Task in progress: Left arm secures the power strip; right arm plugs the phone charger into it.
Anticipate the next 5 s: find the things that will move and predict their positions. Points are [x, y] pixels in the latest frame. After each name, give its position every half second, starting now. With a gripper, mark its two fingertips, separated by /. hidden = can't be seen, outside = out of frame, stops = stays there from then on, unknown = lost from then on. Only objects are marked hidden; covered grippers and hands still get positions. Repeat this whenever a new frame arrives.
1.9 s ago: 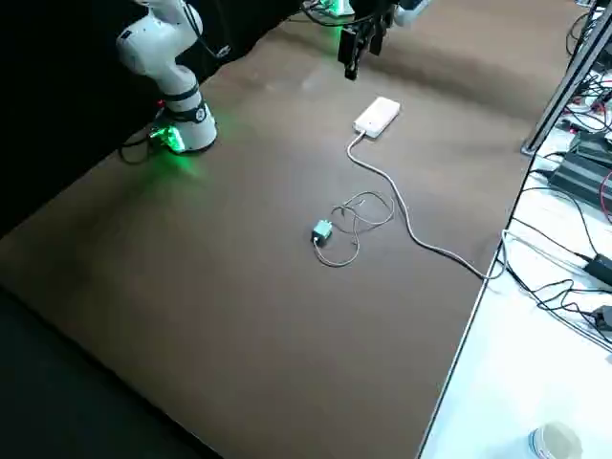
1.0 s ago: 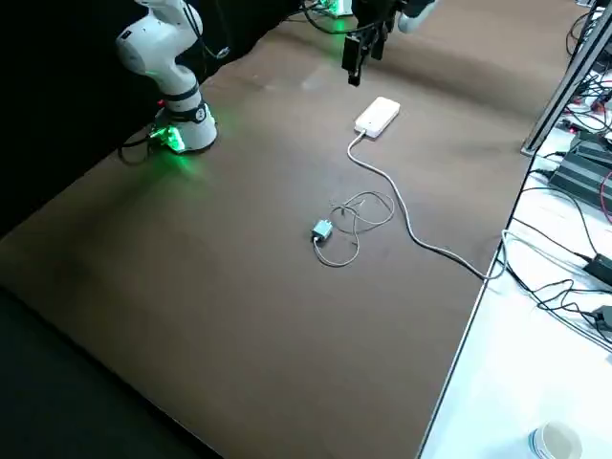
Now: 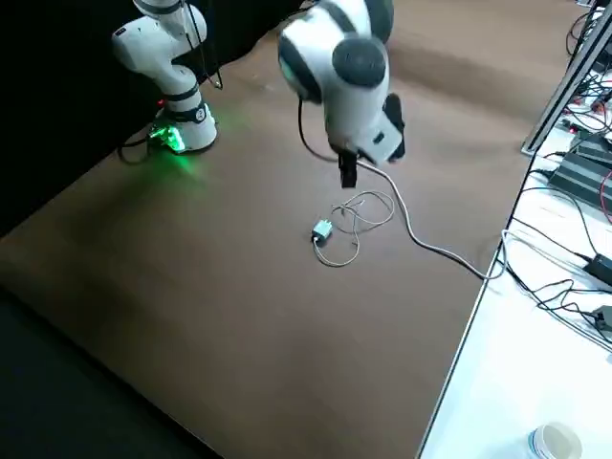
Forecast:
robot's left gripper: outside outside outside [439, 32]/[439, 32] [425, 70]/[425, 70] [416, 80]/[416, 80] [398, 86]/[398, 86] [389, 94]/[390, 94] [386, 101]/[386, 101] stops
robot's right gripper: [347, 180]/[344, 144] [350, 213]/[332, 181] [351, 228]/[326, 206] [345, 231]/[318, 217] [339, 234]/[314, 219] [339, 231]/[316, 218] [337, 231]/[316, 220] [337, 233]/[316, 222] stops

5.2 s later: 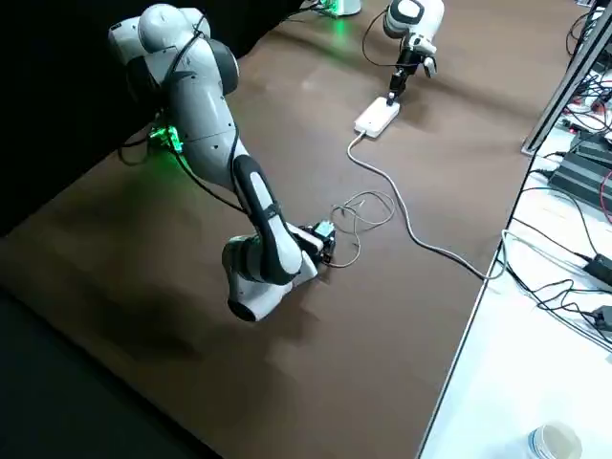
teal phone charger with white cable: [324, 230] hidden hidden hidden hidden hidden [396, 94] [392, 93] [385, 92] [378, 91] [375, 97]
robot's right gripper: [335, 233]/[321, 226] [351, 226]/[338, 217] [367, 208]/[356, 195] [382, 172]/[374, 155] [395, 128]/[392, 111] [398, 105]/[401, 89] [397, 100]/[401, 87] [387, 104]/[393, 93] [378, 105]/[385, 96] [377, 98]/[384, 90] [371, 106]/[378, 99]

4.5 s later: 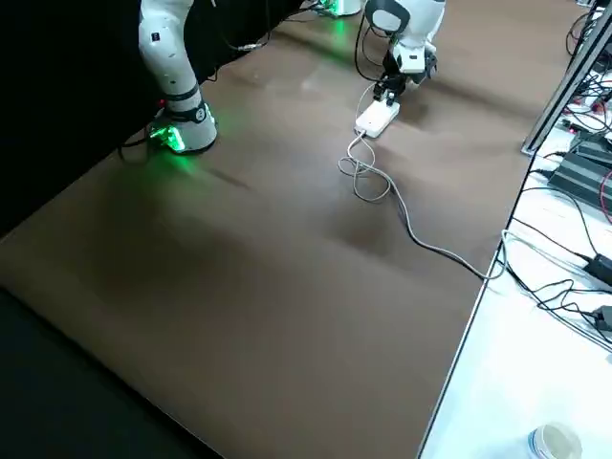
teal phone charger with white cable: [379, 91] [375, 96] [371, 102] [371, 103] stops
robot's right gripper: [377, 98]/[384, 90] [372, 105]/[379, 98] [368, 108]/[376, 101] [369, 109]/[376, 103] stops

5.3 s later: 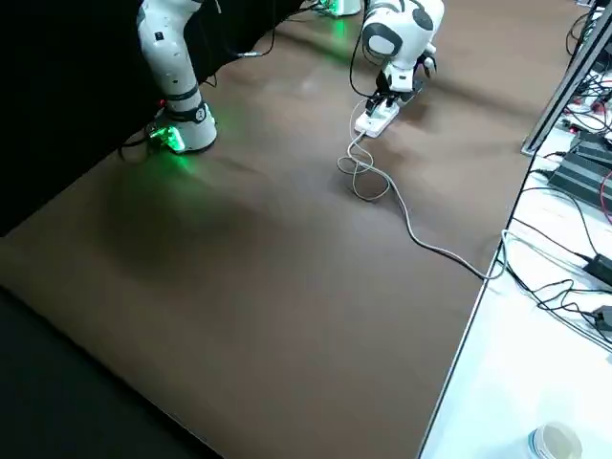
robot's left gripper: [389, 104]/[389, 104] [389, 104]/[389, 104] [389, 104]/[389, 104] [389, 104]/[389, 104] [389, 104]/[389, 104] [391, 104]/[391, 104] [399, 100]/[399, 100] [421, 77]/[421, 77] [451, 50]/[452, 50] outside outside
robot's right gripper: [369, 114]/[376, 107] [369, 114]/[376, 107] [369, 115]/[376, 108] [367, 118]/[378, 108] [378, 106]/[394, 93] [391, 119]/[411, 105] [388, 125]/[412, 102] [368, 103]/[394, 78] [342, 78]/[368, 53] [337, 74]/[363, 51] [334, 77]/[361, 54]

